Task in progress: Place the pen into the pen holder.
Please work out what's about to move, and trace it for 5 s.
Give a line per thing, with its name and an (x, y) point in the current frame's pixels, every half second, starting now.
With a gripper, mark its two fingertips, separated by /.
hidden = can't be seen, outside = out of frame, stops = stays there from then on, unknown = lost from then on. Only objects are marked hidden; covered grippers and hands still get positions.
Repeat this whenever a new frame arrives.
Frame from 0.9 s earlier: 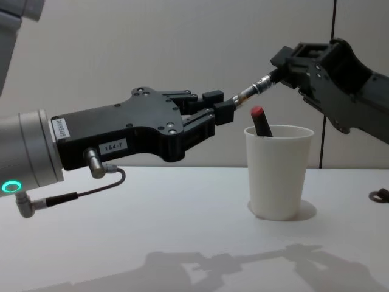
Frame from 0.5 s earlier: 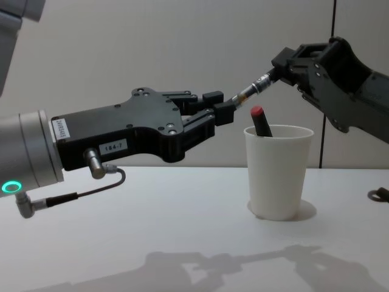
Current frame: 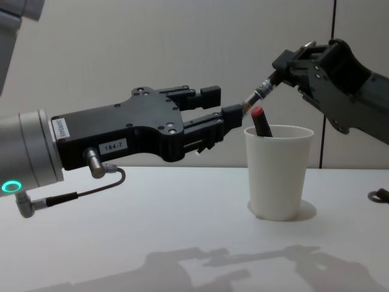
black pen with silver accents: (257, 97) (257, 97) (269, 85) (281, 72) (294, 52) (308, 32) (302, 36) (296, 48) (294, 63) (288, 86) (282, 113)
left gripper: (218, 96)/(239, 114) (210, 90)/(247, 123) stops
right gripper: (278, 70)/(288, 58) (278, 69)/(288, 58) (289, 57)/(299, 44) (301, 44)/(311, 31) (311, 24)/(320, 17) (321, 4)/(330, 3) (308, 3)/(320, 2) (295, 13)/(310, 9) (290, 31)/(306, 28) (281, 55)/(297, 52) (270, 69)/(297, 63)

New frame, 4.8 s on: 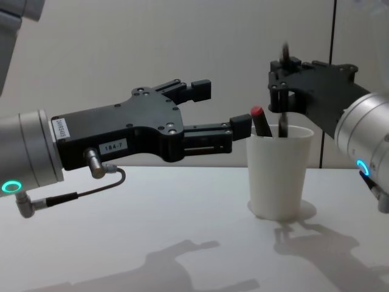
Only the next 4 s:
black pen with silver accents: (284, 102) (278, 130) (272, 159) stops
black marker with red end: (272, 159) (268, 159) (264, 159) stops
left gripper: (208, 89)/(249, 125) (208, 89)/(249, 125) (208, 89)/(249, 125) (208, 89)/(249, 125) (207, 91)/(248, 125) (188, 99)/(233, 127) (168, 107)/(216, 130) (141, 114)/(191, 135) (125, 118)/(177, 138)
right gripper: (275, 68)/(292, 64) (263, 71)/(305, 62) (250, 74)/(317, 61) (280, 50)/(347, 41) (293, 50)/(360, 43) (318, 101)/(378, 94) (336, 135)/(388, 130) stops

